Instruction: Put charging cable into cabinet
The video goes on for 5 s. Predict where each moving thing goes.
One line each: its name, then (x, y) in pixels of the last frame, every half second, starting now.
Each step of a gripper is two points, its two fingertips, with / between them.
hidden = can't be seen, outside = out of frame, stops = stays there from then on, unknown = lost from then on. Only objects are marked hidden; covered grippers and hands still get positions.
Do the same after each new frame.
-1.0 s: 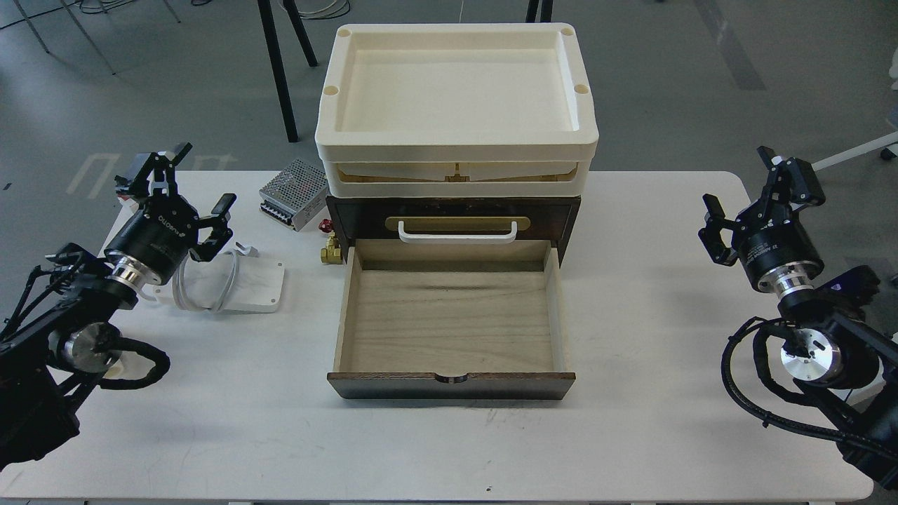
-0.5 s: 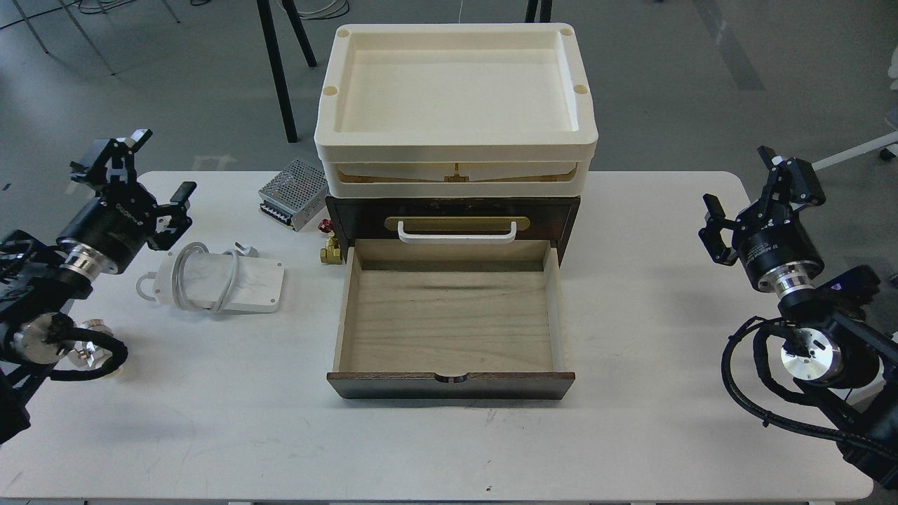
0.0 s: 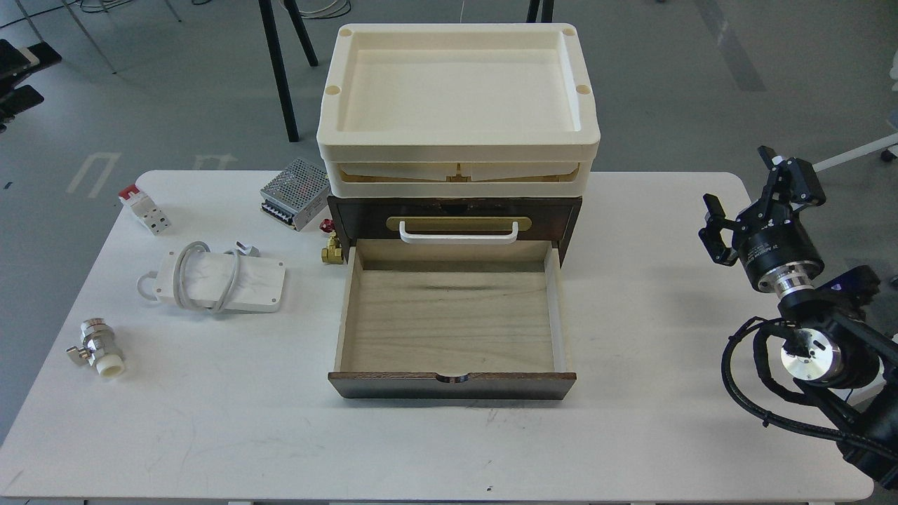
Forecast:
white power strip with coiled cable: (216, 281) (216, 281) (216, 281) (216, 281) (208, 275) (162, 246) (118, 217) hidden hidden (348, 107) (458, 261)
robot's left gripper: (49, 73)/(26, 109) (143, 163)/(89, 161) (189, 256)/(141, 240) (205, 274)/(157, 264) (196, 276)/(183, 274) (177, 277)/(173, 276) (38, 206)/(34, 207) outside outside (347, 97)/(345, 98) (418, 228)/(415, 228)

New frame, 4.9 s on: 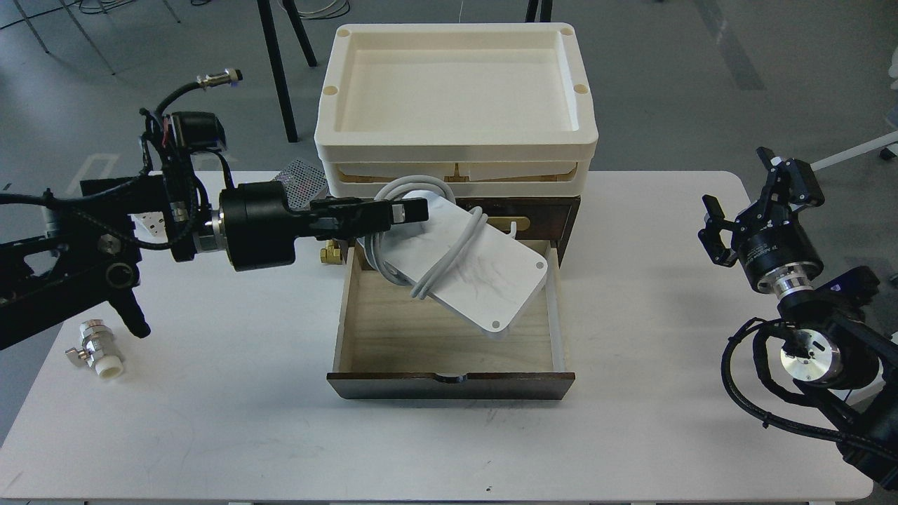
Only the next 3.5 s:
white power strip with coiled cable: (457, 257) (461, 280) (471, 316) (469, 321) stops
robot's left gripper: (417, 222)/(415, 222) (417, 263)/(414, 264) (442, 298)/(439, 299) (458, 314)/(437, 315) (463, 299)/(435, 300) (440, 288)/(412, 289) (372, 257)/(345, 258) (234, 200)/(231, 239)

